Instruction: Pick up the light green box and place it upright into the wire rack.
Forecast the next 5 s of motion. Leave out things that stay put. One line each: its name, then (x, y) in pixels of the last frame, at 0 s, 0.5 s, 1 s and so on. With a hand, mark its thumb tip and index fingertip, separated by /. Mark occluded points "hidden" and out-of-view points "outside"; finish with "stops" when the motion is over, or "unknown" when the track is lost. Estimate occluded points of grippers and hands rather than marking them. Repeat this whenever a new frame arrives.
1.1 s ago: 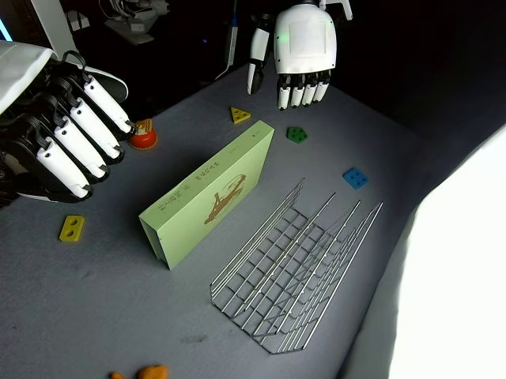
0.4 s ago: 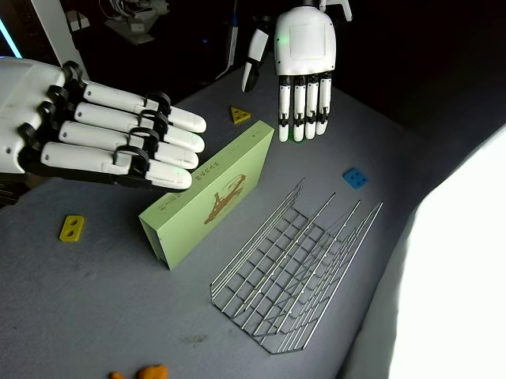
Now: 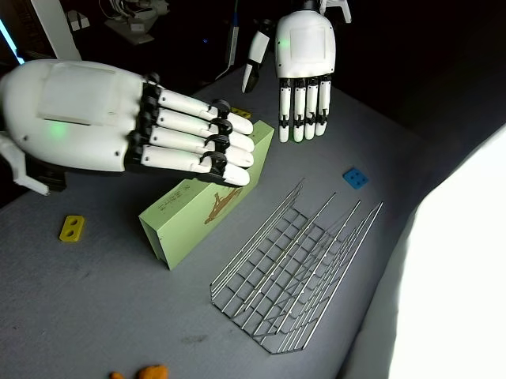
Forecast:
light green box: (208, 193) (208, 193) (208, 193) (208, 193) (208, 193) (207, 193) (202, 191) (206, 184) (222, 175) (241, 176) (253, 187)
left robot hand: (178, 118)/(252, 129) (214, 129)/(292, 144) (217, 142)/(287, 174) (209, 147)/(282, 176) (202, 152)/(276, 179) (205, 157)/(257, 183) (208, 160)/(236, 183) (216, 148)/(239, 169) (228, 127)/(259, 149) (250, 117)/(286, 138) (263, 137)/(296, 156)

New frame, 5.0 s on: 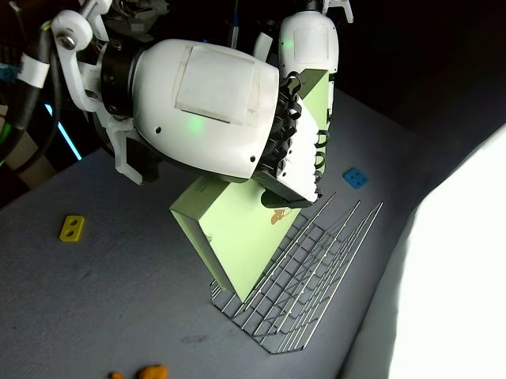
light green box: (253, 187) (260, 202) (261, 211) (261, 220) (262, 226) (263, 235) (263, 235) (273, 237) stops
left robot hand: (263, 137)/(296, 156) (271, 160)/(302, 181) (272, 174)/(301, 193) (271, 187)/(299, 205) (271, 195)/(299, 213) (272, 205)/(299, 223) (271, 205)/(302, 223) (266, 200)/(319, 218) (259, 177)/(325, 193) (232, 149)/(288, 175) (176, 151)/(191, 205)
right robot hand: (250, 94)/(289, 142) (250, 93)/(289, 142) (255, 95)/(289, 142) (260, 95)/(288, 142) (258, 95)/(288, 141) (259, 96)/(288, 141) (255, 96)/(288, 142) (255, 96)/(288, 142) (253, 96)/(288, 142) (253, 96)/(287, 135) (257, 96)/(287, 118)

